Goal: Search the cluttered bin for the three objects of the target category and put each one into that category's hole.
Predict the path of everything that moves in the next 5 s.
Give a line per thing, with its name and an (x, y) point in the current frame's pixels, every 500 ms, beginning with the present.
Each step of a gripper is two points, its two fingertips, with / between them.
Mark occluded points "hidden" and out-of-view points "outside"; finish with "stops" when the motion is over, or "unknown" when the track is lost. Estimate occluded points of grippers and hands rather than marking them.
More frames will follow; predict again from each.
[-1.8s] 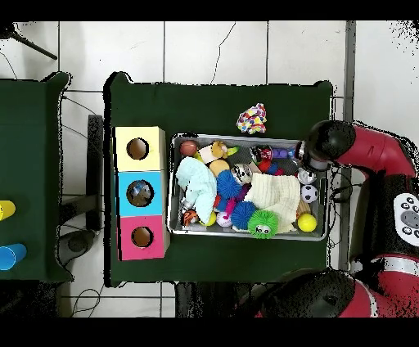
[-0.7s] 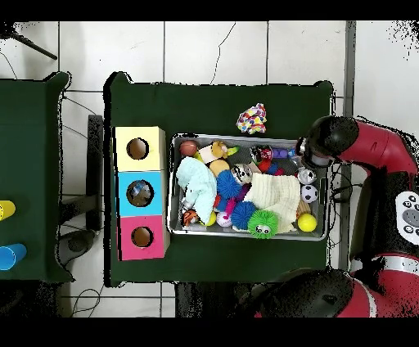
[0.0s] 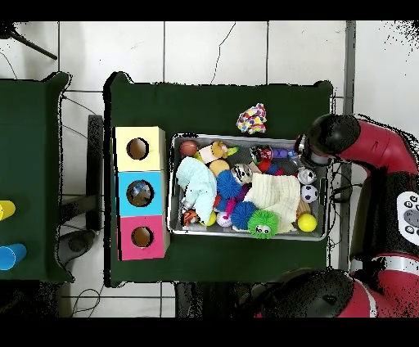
red and black soda can: (261, 154) (261, 154) (261, 154) (259, 153) (255, 153) (247, 154) stops
purple toy block: (280, 153) (280, 153) (280, 153) (278, 153) (273, 153) stops
crushed clear plastic bottle: (295, 156) (295, 156) (295, 156) (292, 158) (288, 161) (285, 164) stops
gripper: (304, 151)/(317, 154) (303, 151)/(315, 155) (299, 152)/(312, 156) (297, 151)/(309, 154) (294, 149)/(305, 152) (296, 154)/(296, 154) (295, 153)/(295, 153) (296, 145)/(296, 145) (294, 142)/(294, 142) (290, 140)/(304, 143) (294, 149)/(307, 152)

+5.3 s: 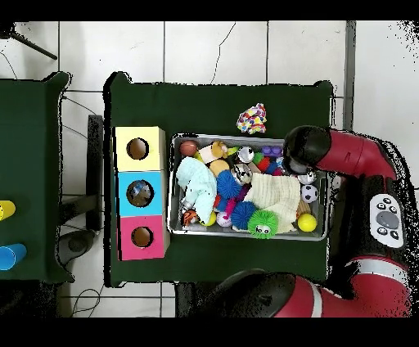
gripper: (298, 155)/(310, 160) (300, 156)/(310, 163) (298, 158)/(308, 167) (289, 160)/(298, 169) (284, 151)/(293, 159) (289, 147)/(297, 156) (289, 147)/(297, 156) (287, 159)/(295, 168) (289, 163)/(298, 171) (290, 161)/(300, 167) (293, 157)/(299, 161)

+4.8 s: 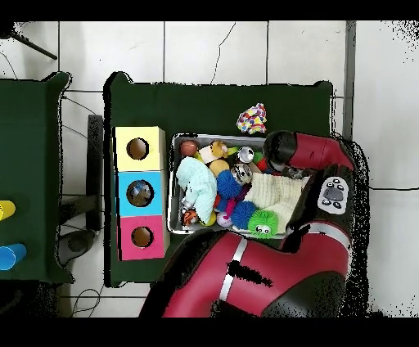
gripper: (291, 157)/(301, 163) (295, 158)/(295, 159) (295, 157)/(295, 157) (294, 155)/(294, 155) (293, 150)/(293, 150) (292, 145)/(296, 148) (286, 148)/(296, 155) (280, 151)/(290, 158) (281, 150)/(290, 156) (282, 152)/(292, 158) (290, 169)/(301, 175)

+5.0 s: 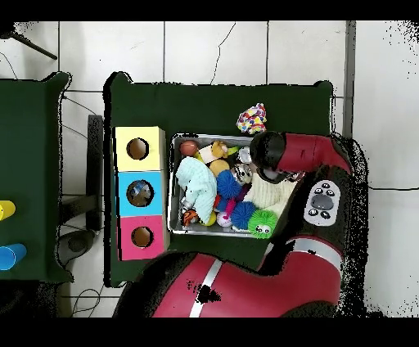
gripper: (290, 169)/(301, 175) (306, 174)/(318, 181) (302, 165)/(313, 173) (291, 169)/(301, 177) (285, 170)/(295, 178) (283, 175)/(293, 182) (284, 176)/(294, 182) (289, 176)/(299, 182) (305, 172)/(316, 179) (310, 160)/(320, 167) (309, 156)/(318, 164)

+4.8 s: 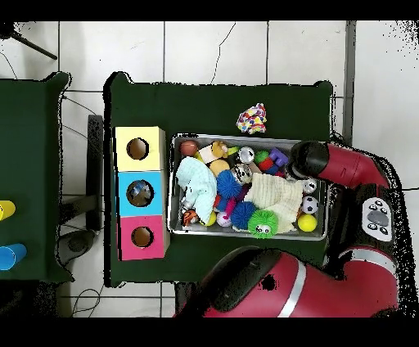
gripper: (309, 155)/(319, 163) (308, 153)/(317, 161) (305, 154)/(314, 162) (297, 153)/(306, 161) (287, 151)/(296, 159) (280, 154)/(290, 161) (280, 157)/(290, 164) (279, 178)/(290, 184) (283, 186)/(294, 192) (294, 179)/(304, 186) (294, 173)/(304, 180)

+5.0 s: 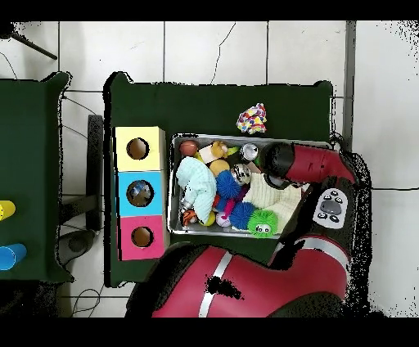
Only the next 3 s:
gripper: (293, 173)/(304, 180) (287, 176)/(297, 183) (286, 175)/(296, 182) (293, 165)/(303, 172) stops

